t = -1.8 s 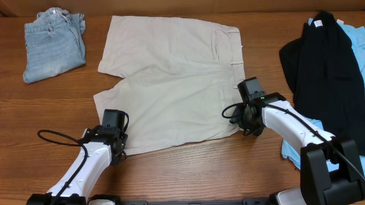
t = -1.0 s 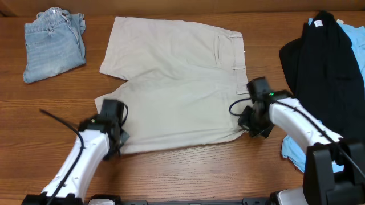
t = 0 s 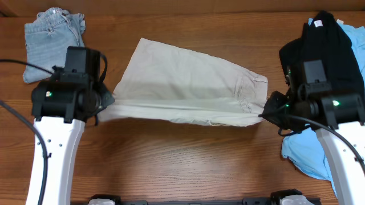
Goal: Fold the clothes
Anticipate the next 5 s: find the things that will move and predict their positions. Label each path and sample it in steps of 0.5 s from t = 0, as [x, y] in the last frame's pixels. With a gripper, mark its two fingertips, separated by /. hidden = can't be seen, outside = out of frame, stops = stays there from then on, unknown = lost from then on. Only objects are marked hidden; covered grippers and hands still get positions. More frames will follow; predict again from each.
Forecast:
beige shorts: [186, 89] [187, 87] [188, 86] [188, 86] [188, 86] [188, 86] [189, 86] [188, 89] [181, 87] [174, 84] [197, 88]
robot's left gripper: [93, 102]/[94, 102] [116, 73]/[116, 73] [111, 61]/[134, 48] [93, 56]/[123, 51] [113, 61]/[137, 66] [122, 67]/[144, 72] [143, 76]/[143, 76] [137, 81]/[138, 81] [126, 70]/[126, 70] [129, 59]/[129, 59] [186, 57]/[186, 57]
robot's right gripper: [268, 114]/[269, 115] [258, 95]/[259, 95] [239, 68]/[261, 81] [245, 64]/[272, 75] [241, 71]/[269, 78] [241, 73]/[268, 80] [240, 69]/[267, 77] [246, 69]/[252, 71] [234, 74]/[234, 74] [230, 82]/[230, 82] [230, 83]/[231, 83]

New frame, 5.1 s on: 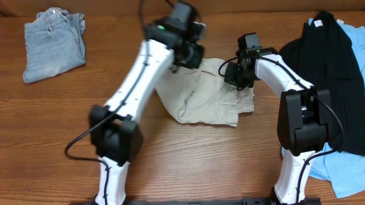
beige shorts: [202, 89] [212, 89] [212, 89] [212, 89] [213, 89] [215, 90] stops
robot's left gripper: [197, 62]/[197, 62] [221, 75]/[222, 75] [217, 66]/[243, 70] [178, 10]/[212, 13] [132, 10]/[167, 10] [131, 10]/[165, 12] [132, 13]/[166, 15] [131, 14]/[164, 17] stops
robot's right gripper: [230, 83]/[230, 83] [231, 83]/[231, 83] [278, 30]/[285, 35] [244, 42]/[262, 46] [195, 64]/[215, 61] [220, 82]/[220, 82] [249, 102]/[256, 103] [223, 59]/[243, 59] [218, 77]/[225, 75] [245, 64]/[250, 64] [235, 68]/[245, 70]

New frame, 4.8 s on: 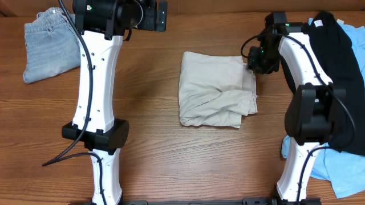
beige shorts: [216, 90] [216, 90] [217, 91] [219, 92] [220, 93] [215, 92] [196, 89] [176, 86] [162, 84] [161, 83] [154, 80]
robot's left gripper: [131, 14]/[164, 17] [132, 17]/[164, 20] [133, 23]/[165, 25] [156, 51]/[184, 55] [195, 89]/[215, 104] [177, 94]/[194, 111] [127, 81]/[149, 92] [156, 69]/[177, 83] [181, 95]/[200, 112] [177, 97]/[193, 109] [181, 100]/[182, 101]
robot's right gripper: [247, 69]/[255, 71] [215, 87]/[229, 88] [216, 111]/[236, 116] [230, 76]/[256, 86] [262, 54]/[288, 69] stops

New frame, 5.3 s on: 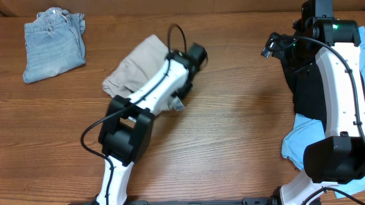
beige shorts: [148, 76] [117, 54] [83, 33] [45, 47] [34, 51] [44, 47] [50, 46] stops
robot's left gripper: [168, 89]/[169, 90] [127, 35]/[129, 36] [62, 12]/[64, 13] [1, 18]/[3, 18] [29, 33]/[31, 32] [42, 25]/[72, 24] [24, 29]/[56, 22] [41, 29]/[77, 23] stops
robot's right gripper: [262, 54]/[288, 68] [262, 54]/[288, 68] [262, 54]/[288, 68] [260, 54]/[286, 67] [259, 53]/[285, 67] [259, 51]/[285, 65] [259, 52]/[284, 65] [272, 62]/[305, 74] [275, 59]/[308, 73] [280, 26]/[317, 34] [270, 88]/[300, 89]

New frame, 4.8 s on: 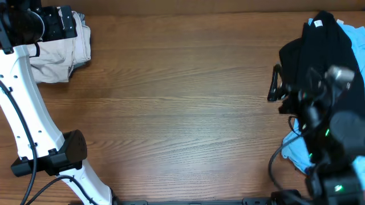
robot's left gripper: [38, 29]/[75, 23] [39, 29]/[75, 23] [39, 29]/[75, 23] [39, 29]/[75, 23] [57, 31]/[93, 27] [93, 92]/[128, 95] [92, 88]/[127, 92] [99, 112]/[131, 116] [98, 120]/[129, 122] stops
robot's right gripper: [275, 67]/[307, 70] [261, 111]/[287, 111] [259, 115]/[285, 115] stops

